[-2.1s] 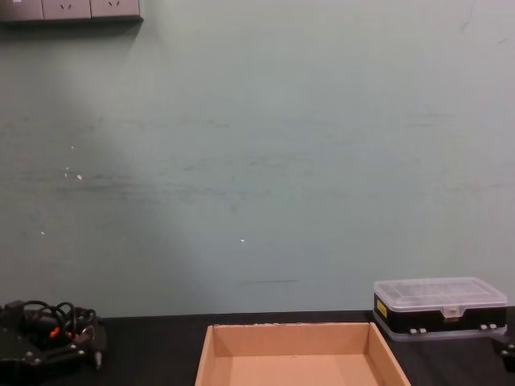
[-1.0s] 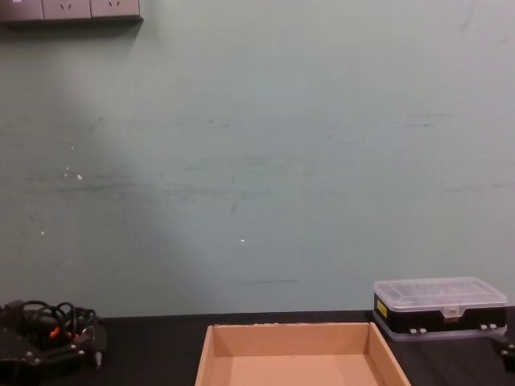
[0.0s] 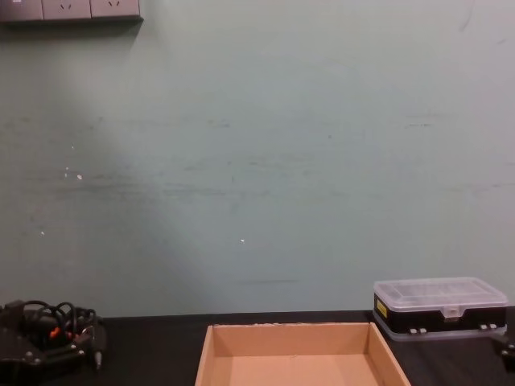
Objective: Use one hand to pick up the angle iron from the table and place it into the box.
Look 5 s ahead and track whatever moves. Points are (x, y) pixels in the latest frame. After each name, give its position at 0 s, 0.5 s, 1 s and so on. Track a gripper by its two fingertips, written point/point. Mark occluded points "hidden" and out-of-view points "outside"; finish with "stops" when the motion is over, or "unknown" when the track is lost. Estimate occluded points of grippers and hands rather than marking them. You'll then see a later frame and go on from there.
robot's right gripper: (498, 344)/outside (499, 328)/outside (476, 295)/(511, 239) (456, 384)/(442, 302) outside/(415, 360) outside outside outside outside outside outside

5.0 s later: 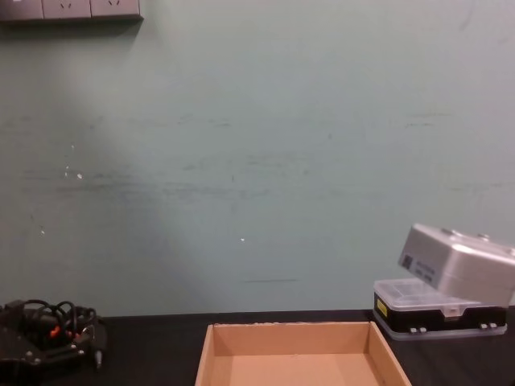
silver angle bracket: hidden (356, 373) (363, 263) (350, 286) (343, 334) (333, 354) (322, 363) stops
robot's right gripper: outside (373, 382)/(370, 374) (362, 260)/(364, 256) (343, 283)/(346, 280) (337, 335)/(340, 331) (326, 349)/(332, 342) (316, 349)/(335, 324) (333, 325)/(360, 280) (395, 373)/(399, 309) outside outside

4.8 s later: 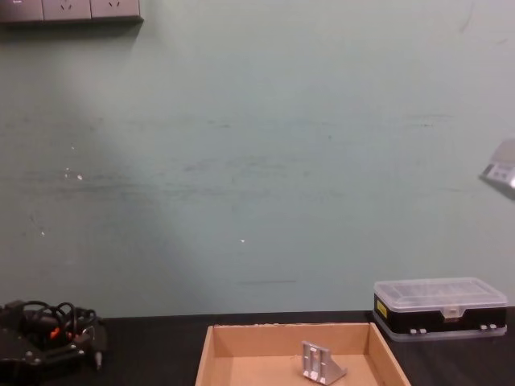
silver angle bracket: hidden hidden hidden hidden hidden hidden (385, 343) (373, 335) (357, 369) (356, 384) (356, 383)
robot's right gripper: outside outside outside outside outside outside (381, 326)/(382, 319) (372, 320)/(374, 315) (355, 357)/(357, 352) (353, 374)/(358, 362) (346, 360)/(362, 329)

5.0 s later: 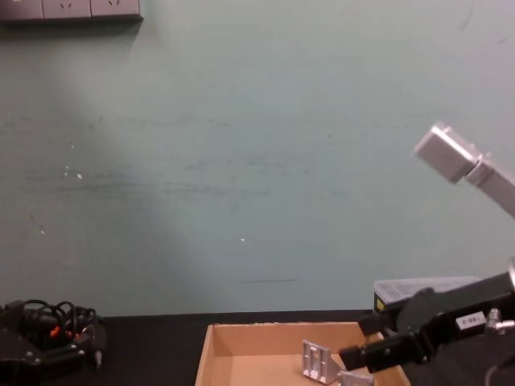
robot's right gripper: (346, 360)/(362, 329) (344, 313)/(370, 270) (313, 344)/(344, 290) outside outside outside outside outside outside outside/(246, 381) (256, 280)/(275, 261)

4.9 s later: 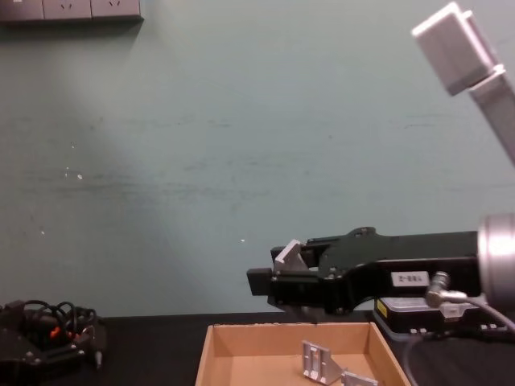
silver angle bracket: (293, 281) (289, 321) (284, 355) (274, 365) (276, 381) stops
robot's right gripper: (256, 283)/(275, 262) (258, 316)/(277, 298) (255, 361)/(274, 342) (248, 372)/(266, 354) (241, 384)/(275, 349) (260, 333)/(303, 297) (384, 256)/(437, 233) (468, 306)/outside (474, 318)/outside stops

